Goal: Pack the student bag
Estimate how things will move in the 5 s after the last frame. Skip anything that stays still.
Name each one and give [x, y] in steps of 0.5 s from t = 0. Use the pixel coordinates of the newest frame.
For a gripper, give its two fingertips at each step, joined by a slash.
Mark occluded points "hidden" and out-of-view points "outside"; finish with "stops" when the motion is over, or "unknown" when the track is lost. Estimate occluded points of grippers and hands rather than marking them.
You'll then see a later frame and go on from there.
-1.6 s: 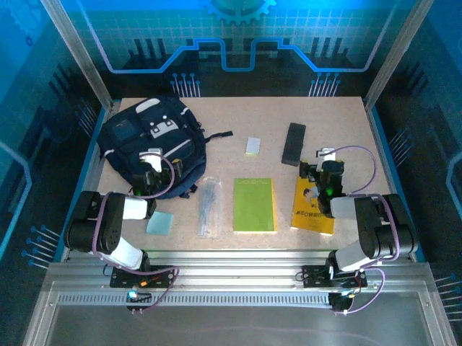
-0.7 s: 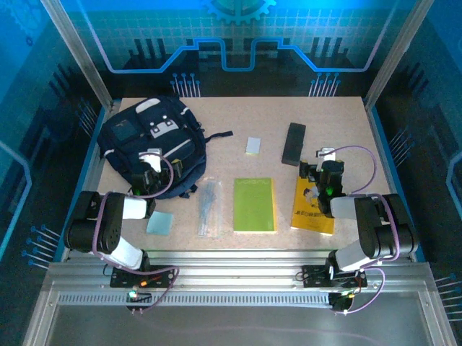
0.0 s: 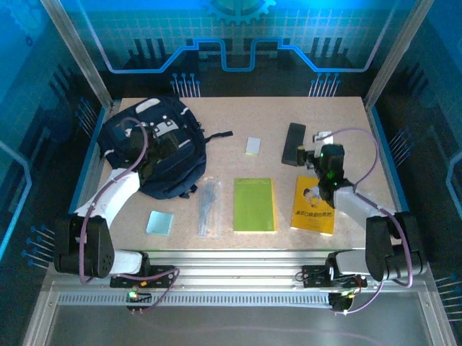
navy backpack: [153, 146] [153, 146] [160, 146] [183, 146] [206, 147] [212, 147] [214, 146] [219, 142] [225, 136] [224, 135] [220, 132]
small white card: [253, 146] [253, 146] [253, 146] [253, 146] hidden hidden hidden hidden [267, 159] [267, 159] hidden
robot's left gripper: [148, 152]/[170, 140] [142, 194]/[159, 174] [159, 184]/[159, 184] [177, 177]/[178, 177] [178, 176]/[179, 175] [171, 166]/[172, 166] [173, 165]/[174, 165] [174, 141]/[175, 141] [169, 121]/[186, 117] [196, 150]/[214, 141] [217, 171]/[231, 153]
robot's right gripper: [303, 148]/[329, 146] [285, 151]/[310, 152] [251, 161]/[274, 161] [224, 145]/[239, 149] [236, 152]/[236, 152] [254, 136]/[268, 141] [253, 139]/[256, 141] [263, 149]/[264, 149] [259, 152]/[259, 152] [257, 147]/[257, 147] [251, 148]/[251, 149]

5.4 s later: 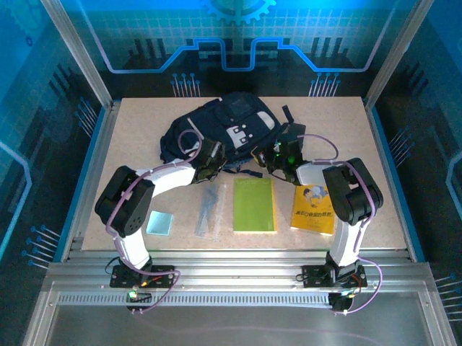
navy backpack: [220, 132] [221, 130] [231, 125] [230, 125] [230, 125] [230, 124] [231, 124] [233, 125] [236, 125] [235, 127] [242, 129]
robot's left gripper: [219, 163]/[219, 163] [221, 157]/[221, 156] [226, 147]/[227, 146] [229, 148]/[235, 147] [241, 153]/[248, 155] [238, 145]/[248, 148] [242, 146]/[243, 146] [237, 152]/[237, 152] [221, 158]/[221, 158] [222, 167]/[222, 167] [236, 165]/[236, 165]
robot's right gripper: [252, 152]/[252, 153] [245, 145]/[251, 155] [255, 142]/[255, 143] [256, 134]/[256, 135] [255, 133]/[255, 134] [255, 132]/[255, 133] [256, 133]/[256, 134] [259, 136]/[259, 137] [265, 136]/[265, 136] [257, 132]/[263, 144] [267, 143]/[278, 161]

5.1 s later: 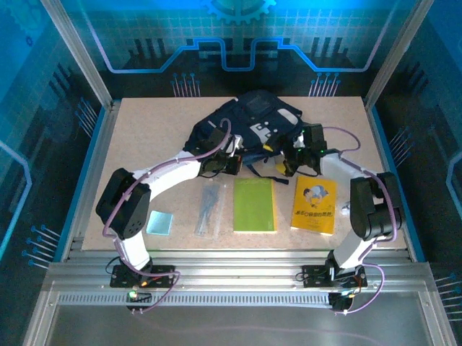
navy backpack: [243, 130] [245, 132] [250, 136] [251, 135] [251, 134] [252, 133] [252, 132] [251, 132] stops
robot's left gripper: [238, 166]/[238, 166] [238, 170]/[238, 170] [198, 157]/[199, 157] [222, 169]/[231, 171] [231, 172]/[241, 175] [237, 174]/[239, 175] [239, 173]/[245, 175] [251, 172]/[251, 172] [248, 172]/[248, 172] [245, 168]/[254, 169] [241, 166]/[250, 167]
robot's right gripper: [265, 147]/[275, 165] [246, 159]/[247, 161] [251, 162]/[252, 162] [250, 159]/[250, 160] [250, 159]/[250, 160] [252, 157]/[253, 158] [253, 157]/[253, 158] [254, 155]/[254, 156] [254, 156]/[254, 157] [252, 156]/[252, 157] [250, 154]/[250, 155]

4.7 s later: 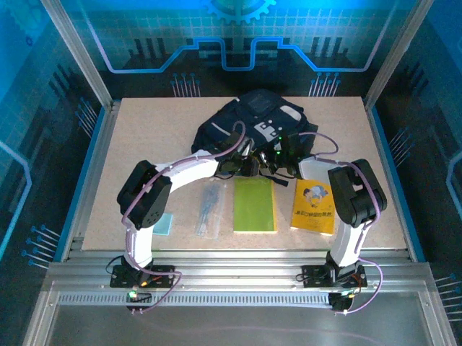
navy backpack: [249, 130] [248, 130] [248, 130] [250, 131] [240, 129] [237, 130] [242, 133] [244, 134] [237, 133] [231, 132] [226, 132]
robot's left gripper: [244, 168]/[253, 169] [241, 166]/[247, 166] [243, 164]/[243, 164] [217, 166]/[218, 166] [198, 165]/[198, 165] [221, 169]/[221, 169] [249, 163]/[249, 163] [251, 167]/[251, 167] [227, 164]/[227, 164] [202, 158]/[202, 158] [215, 166]/[215, 166]
robot's right gripper: [252, 156]/[253, 157] [250, 154]/[250, 155] [251, 153]/[251, 154] [255, 156]/[255, 157] [248, 140]/[249, 141] [246, 130]/[255, 141] [269, 146]/[284, 160] [254, 155]/[261, 166] [260, 159]/[261, 160] [259, 146]/[260, 147] [251, 130]/[264, 138]

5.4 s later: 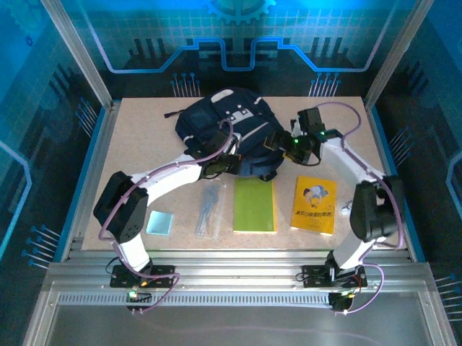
robot's left gripper: [236, 162]/[236, 162] [243, 164]/[243, 164] [225, 170]/[226, 170] [192, 159]/[192, 159] [186, 150]/[206, 149] [225, 179]/[235, 180] [231, 203]/[237, 204] [231, 208]/[236, 208] stops
robot's right gripper: [267, 145]/[283, 155] [256, 157]/[267, 168] [264, 166]/[265, 166] [264, 167]/[265, 167] [261, 149]/[273, 157] [273, 189]/[284, 194] [268, 207]/[277, 210] [269, 208]/[278, 211] [264, 208]/[273, 210] [262, 202]/[270, 205] [265, 207]/[270, 210]

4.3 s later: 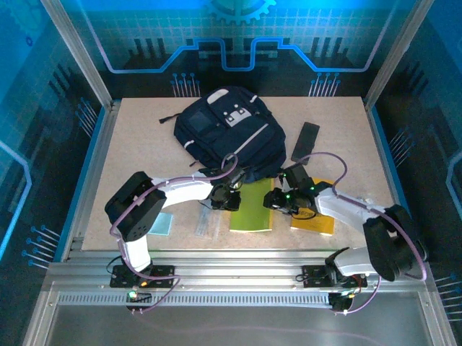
green notebook: [252, 204] [251, 204] [250, 205] [250, 203] [250, 201] [249, 194] [244, 168] [239, 141] [235, 121] [232, 123] [222, 123]
robot's left gripper: [232, 208]/[235, 209] [231, 208]/[234, 209] [231, 208]/[234, 208] [229, 208]/[233, 208] [229, 208]/[233, 208] [223, 192]/[240, 195] [207, 158]/[230, 153] [205, 141]/[222, 133] [219, 130]/[227, 122] [222, 128]/[222, 127] [214, 127]/[214, 126]
robot's right gripper: [264, 204]/[272, 207] [264, 207]/[271, 211] [265, 206]/[270, 209] [264, 204]/[267, 206] [255, 203]/[256, 203] [260, 194]/[261, 195] [261, 151]/[262, 151] [250, 134]/[250, 134] [244, 123]/[244, 123] [246, 128]/[247, 129] [244, 134]/[256, 146]

